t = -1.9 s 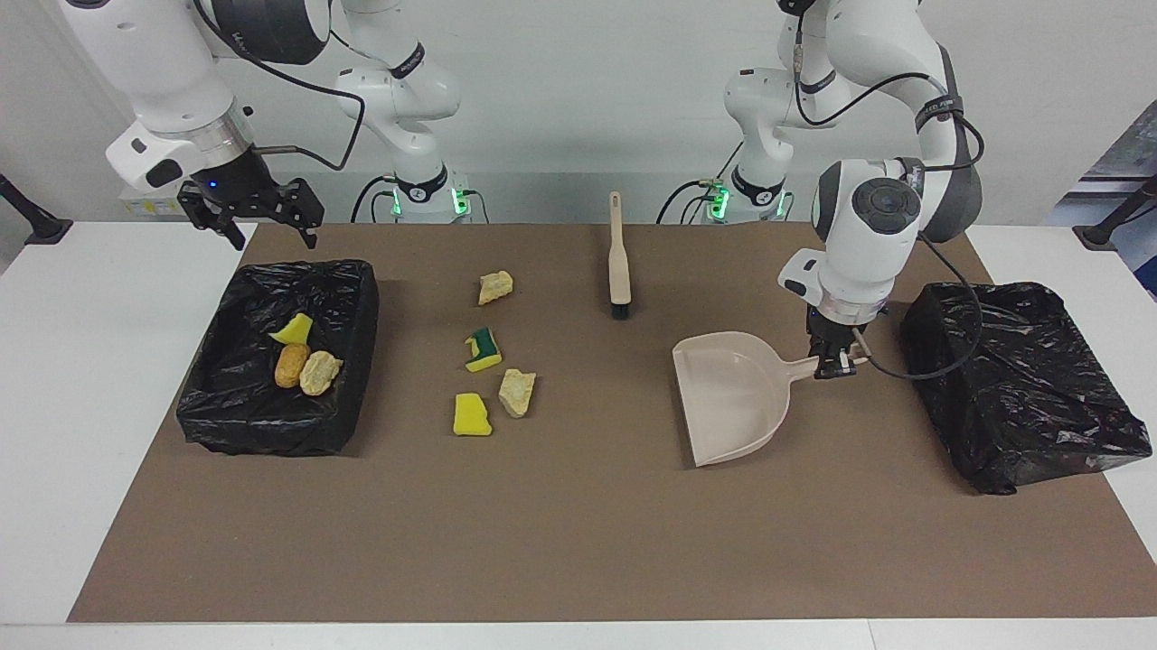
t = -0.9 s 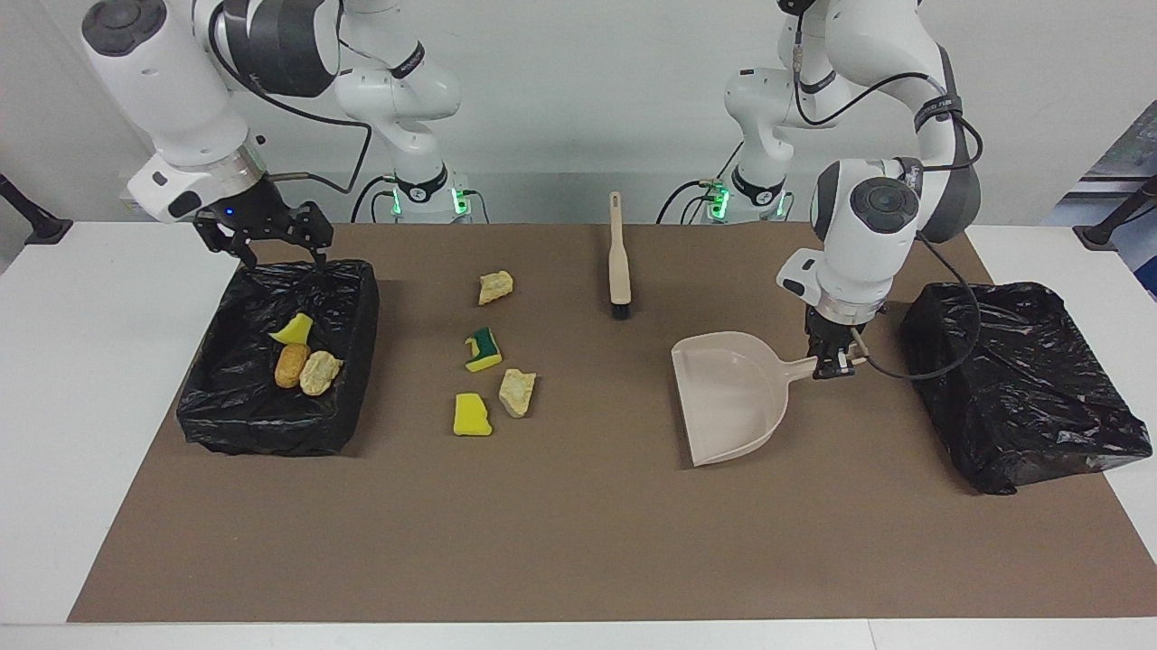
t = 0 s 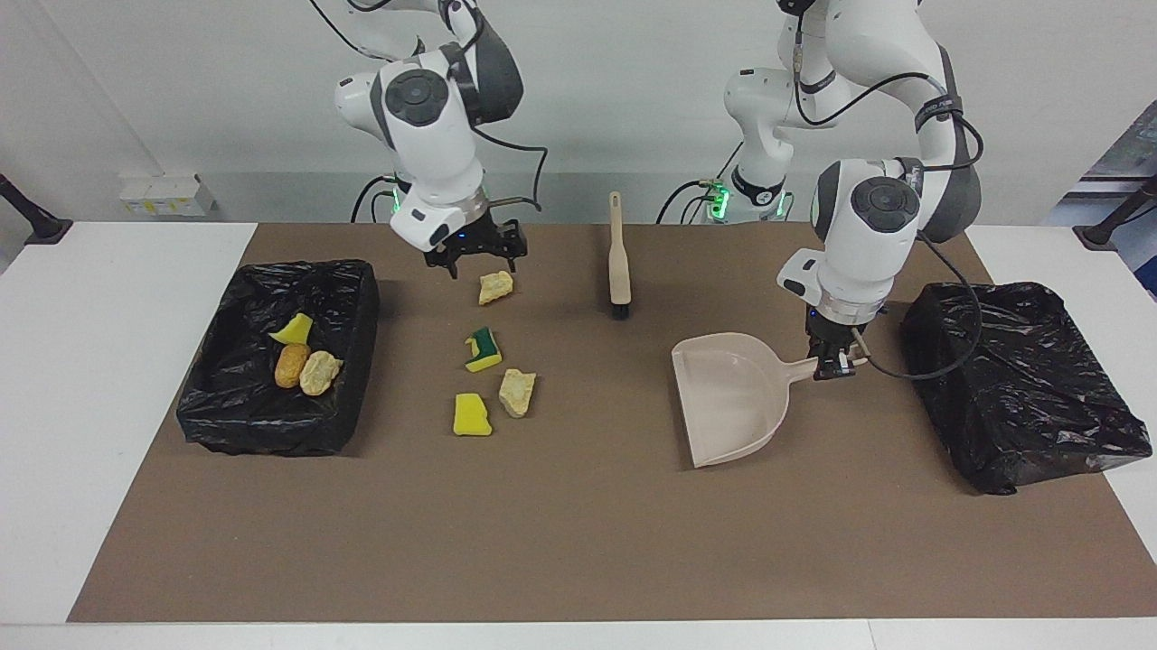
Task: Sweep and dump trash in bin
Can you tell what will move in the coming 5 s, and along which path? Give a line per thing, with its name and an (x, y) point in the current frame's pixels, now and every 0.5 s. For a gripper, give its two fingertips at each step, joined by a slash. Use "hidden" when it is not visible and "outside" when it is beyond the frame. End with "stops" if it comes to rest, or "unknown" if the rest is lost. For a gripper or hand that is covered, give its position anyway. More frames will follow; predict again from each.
beige hand brush: (618, 262) (618, 262) (618, 262) (619, 263) (620, 266) (596, 283) (525, 332) (461, 366) (435, 368) (478, 376) (534, 370)
beige dustpan: (736, 394) (736, 394) (736, 394) (736, 394) (736, 394) (735, 396) (707, 397) (660, 395) (621, 392) (611, 381) (610, 376)
yellow sponge piece: (472, 415) (472, 415) (472, 415) (472, 415) (472, 415) (472, 415) (472, 415) (472, 415) (474, 415) (509, 418) (561, 415)
green and yellow sponge piece: (483, 348) (483, 348) (483, 348) (483, 348) (483, 348) (483, 348) (483, 348) (483, 348) (483, 348) (491, 354) (522, 354)
larger bread piece: (517, 390) (517, 390) (517, 390) (517, 390) (517, 390) (517, 390) (517, 390) (517, 390) (517, 390) (528, 390) (573, 383)
robot's left gripper: (815, 361)/(822, 377) (815, 361)/(822, 377) (815, 361)/(822, 377) (815, 361)/(822, 377) (815, 361)/(822, 377) (815, 361)/(822, 377) (796, 366)/(802, 381) (724, 357)/(730, 373) (691, 353)/(698, 368) (681, 347)/(687, 361) (682, 345)/(687, 359)
robot's right gripper: (458, 275)/(511, 269) (554, 249)/(602, 248) (595, 217)/(637, 217) (600, 227)/(630, 227) (609, 230)/(620, 230) (602, 241)/(614, 242) (529, 280)/(542, 282) (431, 328)/(446, 328) (427, 317)/(441, 316) (474, 327)/(487, 326) (539, 323)/(552, 322)

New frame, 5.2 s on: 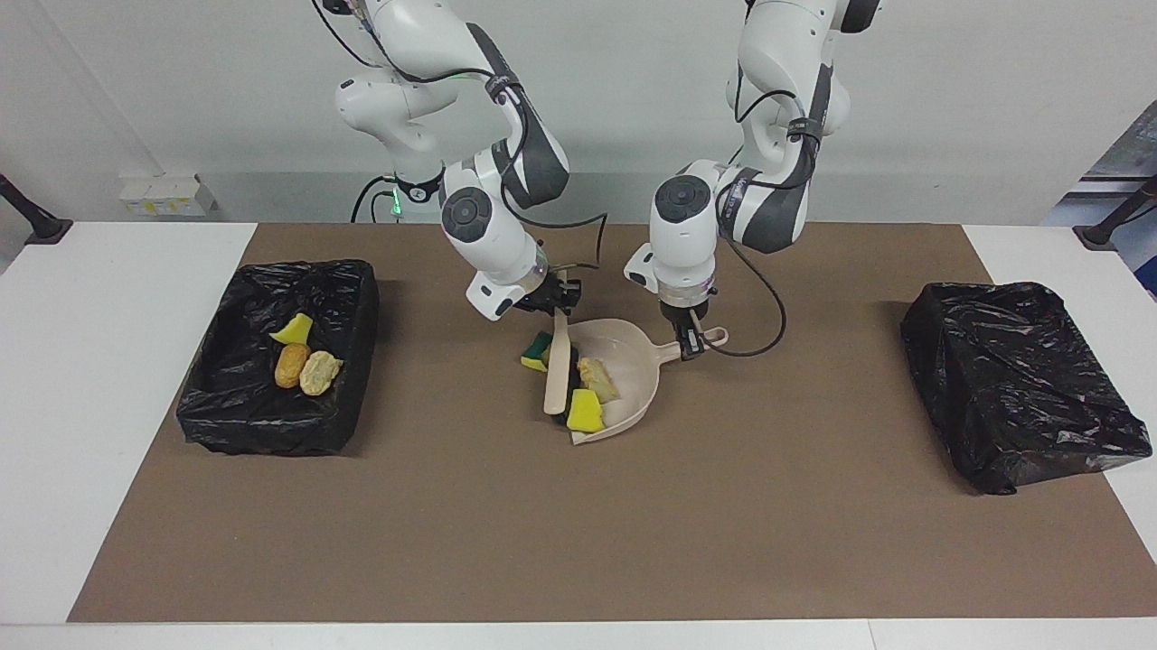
beige hand brush: (559, 363) (534, 322) (500, 293) (455, 277) (449, 240) (474, 259) (503, 294) (542, 314) (576, 305) (567, 291) (561, 283)
beige dustpan: (611, 376) (612, 377) (611, 372) (613, 358) (613, 354) (613, 354) (613, 355) (613, 356) (619, 358) (630, 360) (646, 361)
yellow sponge piece: (584, 412) (556, 375) (516, 350) (476, 331) (488, 320) (488, 320) (513, 341) (554, 356) (599, 359) (605, 363) (616, 364)
green and yellow sponge piece: (539, 352) (546, 345) (536, 342) (519, 338) (519, 338) (519, 338) (538, 366) (563, 383) (587, 382) (602, 384) (618, 385)
small bread piece: hidden (495, 285) (495, 285) (495, 285) (495, 285) (495, 285) (525, 312) (563, 331) (599, 333) (607, 335) (617, 336)
larger bread piece: (597, 379) (594, 363) (598, 347) (604, 334) (604, 331) (604, 330) (604, 331) (610, 334) (626, 339) (636, 342) (650, 343)
robot's left gripper: (683, 345)/(688, 359) (683, 349)/(688, 363) (688, 354)/(690, 368) (688, 345)/(689, 358) (688, 343)/(688, 356) (688, 343)/(688, 356) (687, 345)/(687, 359) (688, 346)/(688, 360) (693, 348)/(694, 362) (711, 353)/(712, 367) (715, 354)/(716, 369)
robot's right gripper: (555, 314)/(567, 312) (536, 258)/(548, 257) (508, 239)/(520, 241) (470, 223)/(482, 226) (468, 187)/(480, 192) (497, 211)/(507, 215) (527, 249)/(537, 254) (555, 271)/(567, 273) (588, 259)/(601, 258) (558, 240)/(571, 239) (555, 232)/(568, 231)

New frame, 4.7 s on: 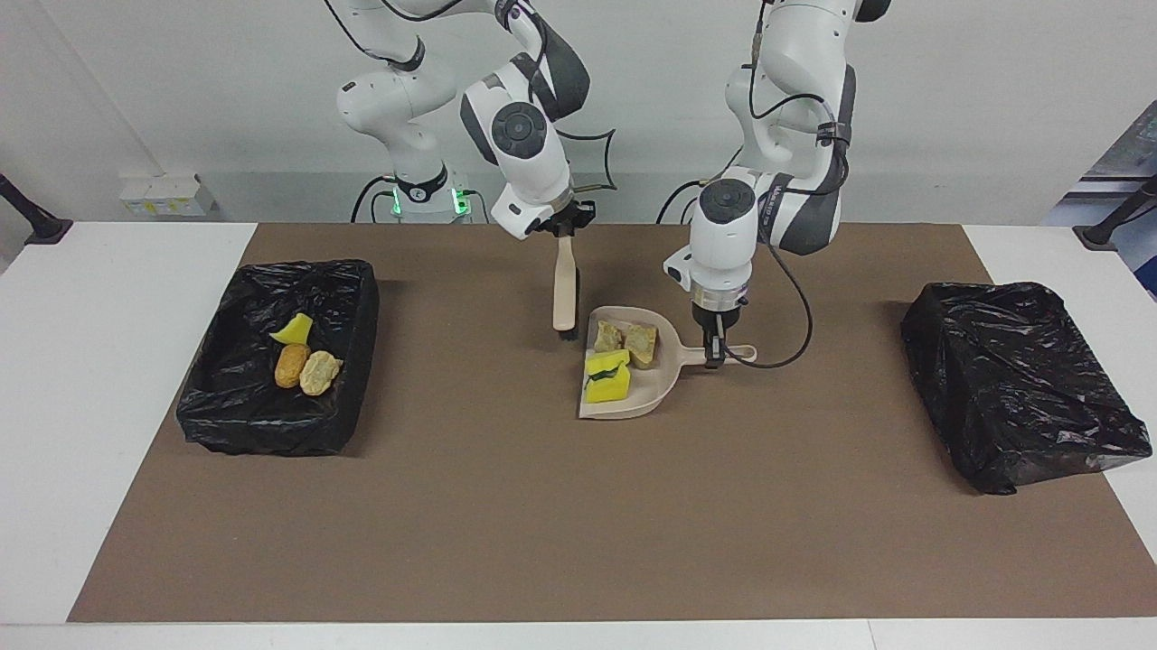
beige hand brush: (564, 285) (559, 282) (566, 268) (610, 259) (629, 265) stops
beige dustpan: (634, 361) (652, 361) (731, 368) (869, 354) (984, 328) (1053, 321) (1095, 332) (1112, 331) (1125, 330) (1138, 336) (1020, 342)
yellow sponge piece: (607, 365) (622, 363) (703, 370) (849, 353) (967, 325) (1034, 319) (1068, 332) (1055, 350) (1024, 373) stops
green and yellow sponge piece: (607, 385) (624, 385) (707, 393) (863, 378) (990, 351) (1060, 344) (1099, 355) (1091, 359) (1057, 360) stops
small bread piece: (609, 336) (622, 336) (696, 341) (825, 327) (937, 300) (1003, 295) (1039, 310) (1023, 323) (983, 341) stops
larger bread piece: (640, 343) (656, 343) (731, 348) (862, 328) (969, 301) (1041, 296) (1091, 306) (1066, 315) (1009, 332) stops
robot's left gripper: (711, 353)/(712, 367) (731, 359)/(732, 374) (812, 359)/(817, 373) (949, 330)/(962, 344) (1088, 294)/(1105, 308) (1155, 285)/outside outside outside outside outside (1102, 268)/(1114, 285)
robot's right gripper: (558, 234)/(571, 233) (549, 228)/(563, 227) (557, 213)/(570, 213) (598, 208)/(610, 207) (620, 228)/(631, 228) (606, 227)/(637, 227) (565, 236)/(614, 238) (465, 253)/(521, 252) (374, 262)/(433, 262) (291, 261)/(352, 263) (222, 256)/(283, 263)

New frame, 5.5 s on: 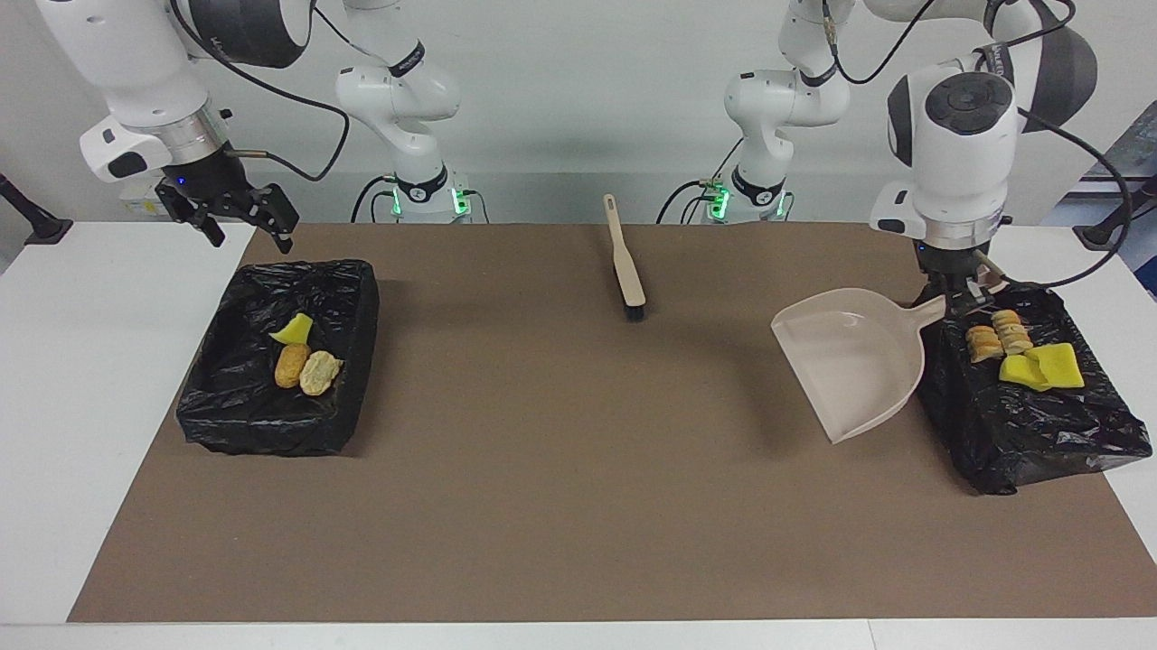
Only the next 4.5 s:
beige dustpan: (855, 356) (734, 406) (673, 435) (658, 450) (652, 463) stops
robot's left gripper: (936, 300)/(949, 315) (770, 330)/(787, 340) (689, 352)/(707, 357) (647, 362)/(665, 363) (635, 384)/(653, 384) (642, 382)/(681, 382) (696, 339)/(752, 338) (823, 262)/(885, 268) (873, 231)/(939, 239) (878, 227)/(944, 236)
robot's right gripper: (222, 243)/(284, 249) (209, 245)/(272, 252) (255, 252)/(321, 252) (251, 254)/(318, 251) (259, 248)/(324, 243) stops

